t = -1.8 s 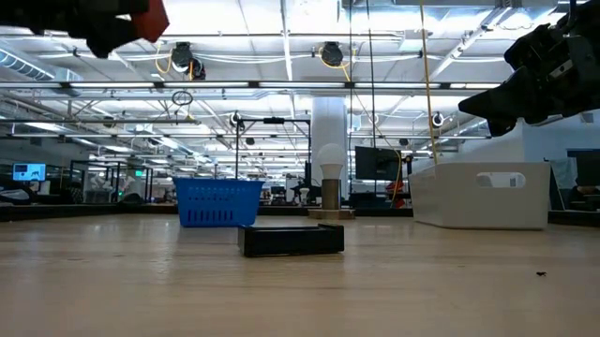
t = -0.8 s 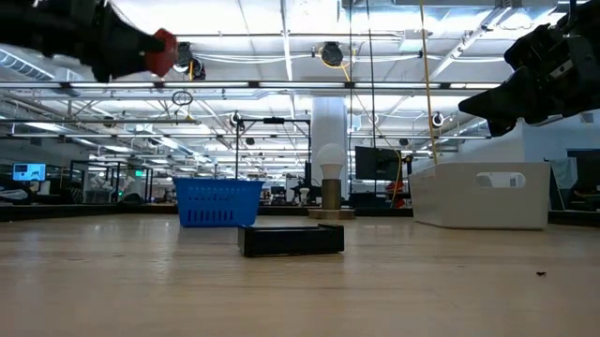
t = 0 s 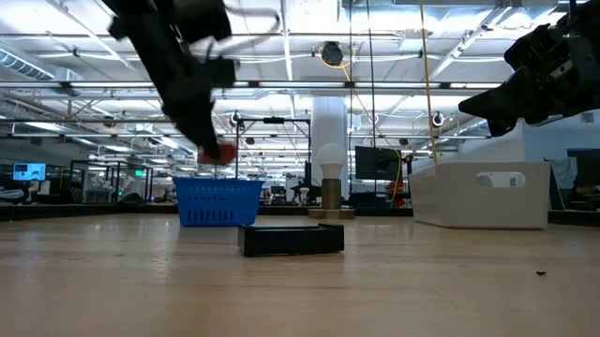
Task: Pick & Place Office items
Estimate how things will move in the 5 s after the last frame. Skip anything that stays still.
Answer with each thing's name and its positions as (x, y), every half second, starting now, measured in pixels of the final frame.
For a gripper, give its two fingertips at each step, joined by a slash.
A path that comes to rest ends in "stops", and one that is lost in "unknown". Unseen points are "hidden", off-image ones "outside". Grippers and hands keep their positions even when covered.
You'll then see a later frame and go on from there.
robot's left gripper: (215, 152)/(218, 152) (221, 201)/(224, 205) (224, 170)/(225, 170) (188, 30)/(179, 22) (151, 27)/(151, 27) (154, 73)/(154, 73) (157, 93)/(156, 93) (157, 73)/(156, 73) (158, 65)/(157, 64) (157, 83)/(157, 82) (188, 85)/(188, 84)
robot's right gripper: (464, 98)/(464, 98) (465, 99)/(465, 99) (465, 100)/(465, 100) (465, 100)/(465, 100) (465, 100)/(465, 100) (465, 100)/(465, 100) (465, 100)/(465, 100) (464, 99)/(464, 99) (450, 57)/(450, 57) (426, 59)/(426, 59) (433, 76)/(433, 76)

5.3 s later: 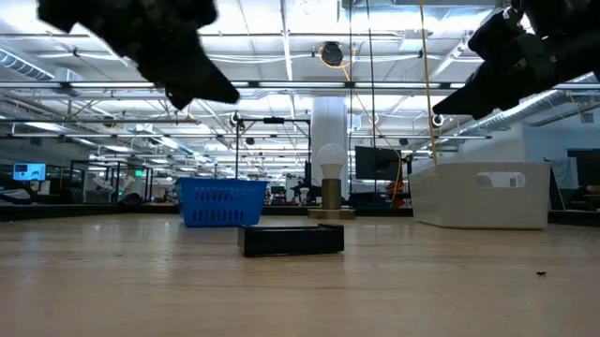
robot's left gripper: (238, 96)/(238, 95) (285, 182)/(284, 178) (288, 213)/(285, 206) (275, 158)/(255, 148) (226, 134)/(211, 137) (226, 177)/(218, 178) (220, 201)/(209, 205) (222, 186)/(213, 188) (257, 61)/(246, 49) outside outside
robot's right gripper: (437, 101)/(437, 101) (438, 102)/(438, 102) (438, 102)/(438, 102) (438, 103)/(438, 103) (440, 106)/(440, 106) (444, 113)/(444, 113) (445, 113)/(445, 113) (446, 114)/(446, 114) (449, 105)/(449, 105) (424, 41)/(418, 45) (400, 1)/outside

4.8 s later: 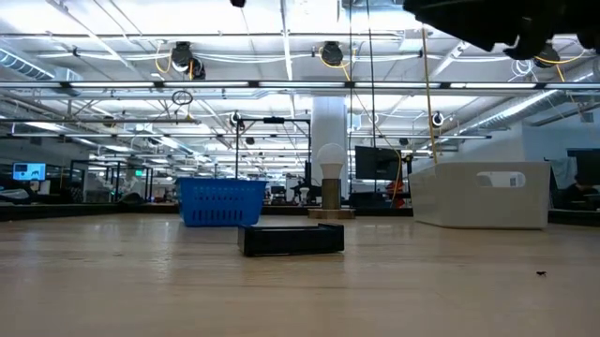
red plug adapter: hidden hidden hidden hidden hidden hidden hidden hidden hidden (504, 14) (503, 36)
robot's left gripper: outside outside outside outside outside outside outside outside outside (152, 12)/(152, 12) (145, 33)/(145, 33)
robot's right gripper: (420, 14)/(410, 10) outside outside outside outside outside outside outside outside outside/(490, 15) (503, 31)/(488, 45)

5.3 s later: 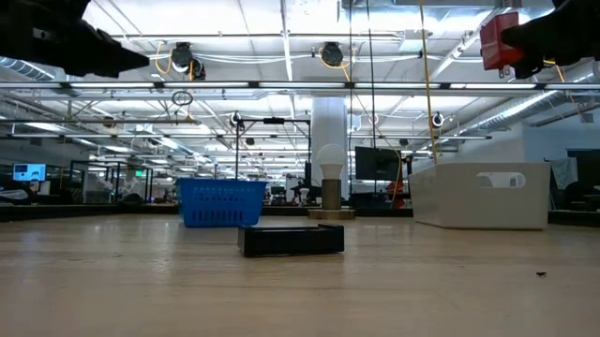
red plug adapter: (502, 42) (502, 42) (474, 18) (454, 78) hidden hidden hidden hidden hidden hidden hidden
robot's left gripper: (148, 61)/(148, 61) (148, 84)/(148, 84) (151, 73)/(150, 73) (149, 76)/(149, 75) (147, 86)/(147, 86) (147, 88)/(146, 88) (146, 89)/(146, 89) (147, 89)/(146, 89) (147, 90)/(146, 89) (150, 101)/(149, 101) (167, 95)/(167, 94)
robot's right gripper: (502, 32)/(487, 45) (502, 32)/(487, 45) outside/(469, 11) (440, 59)/(441, 62) (462, 157)/(463, 156) (471, 188)/(471, 185) (445, 145)/(451, 150) (453, 10)/(450, 18) (462, 46)/(462, 46) (456, 88)/(456, 88) (456, 91)/(456, 91)

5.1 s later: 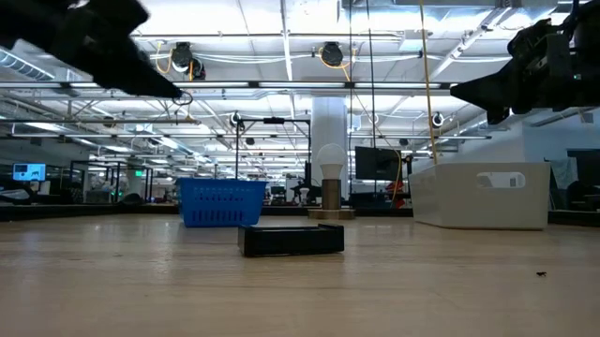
black rectangular holder: (292, 240) (292, 240) (292, 240) (296, 237) (301, 233) (297, 117) hidden hidden (146, 29) (188, 82) hidden
robot's left gripper: (181, 95)/(180, 95) (268, 124)/(265, 120) (305, 209)/(295, 202) (300, 242)/(299, 244) (304, 239)/(304, 241) (334, 132)/(331, 127) outside (164, 6)/outside (146, 33)/(142, 22) (193, 70)/(195, 63) (224, 169)/(227, 168)
robot's right gripper: (456, 90)/(456, 90) (456, 98)/(456, 98) (457, 104)/(457, 104) stops

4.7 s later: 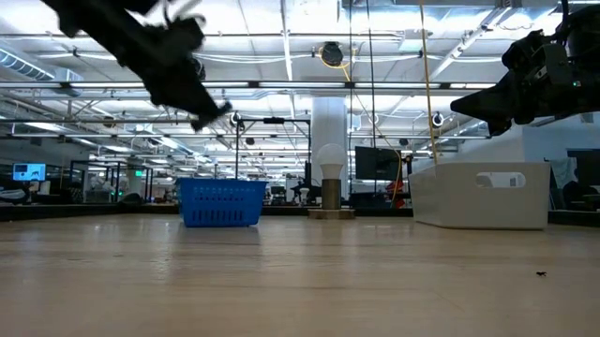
robot's left gripper: (215, 112)/(219, 108) (224, 187)/(227, 187) (222, 192)/(228, 192) (234, 104)/(233, 99) (174, 37)/(173, 37) (154, 65)/(153, 65) (152, 98)/(152, 98) (159, 108)/(159, 108) stops

